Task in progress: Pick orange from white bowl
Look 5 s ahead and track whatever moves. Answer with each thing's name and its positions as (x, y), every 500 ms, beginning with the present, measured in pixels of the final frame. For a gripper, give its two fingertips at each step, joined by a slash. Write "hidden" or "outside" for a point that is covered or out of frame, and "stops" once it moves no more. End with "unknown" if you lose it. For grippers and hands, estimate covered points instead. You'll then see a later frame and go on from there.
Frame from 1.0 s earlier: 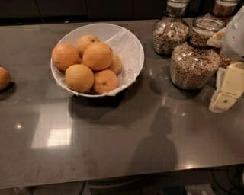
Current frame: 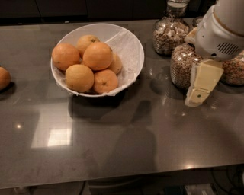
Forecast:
robot gripper with cream fingers: (191, 104)/(186, 40) (170, 95)/(164, 30) (163, 91)/(156, 22) (151, 85)/(146, 18) (138, 78)/(135, 12) (129, 75)/(128, 11) (121, 76)/(120, 17) (113, 74)/(112, 24) (104, 66)/(103, 36) (101, 65)/(101, 34) (100, 67)/(100, 32)

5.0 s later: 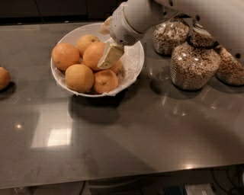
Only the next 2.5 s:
large orange: (98, 56) (98, 56) (97, 56) (99, 53) (105, 45) (111, 37)
robot gripper with cream fingers: (100, 67)/(100, 32) (99, 71)/(99, 39) (98, 71)/(99, 41) (100, 68)/(100, 39) (106, 61)/(106, 31) (112, 54)/(112, 23)

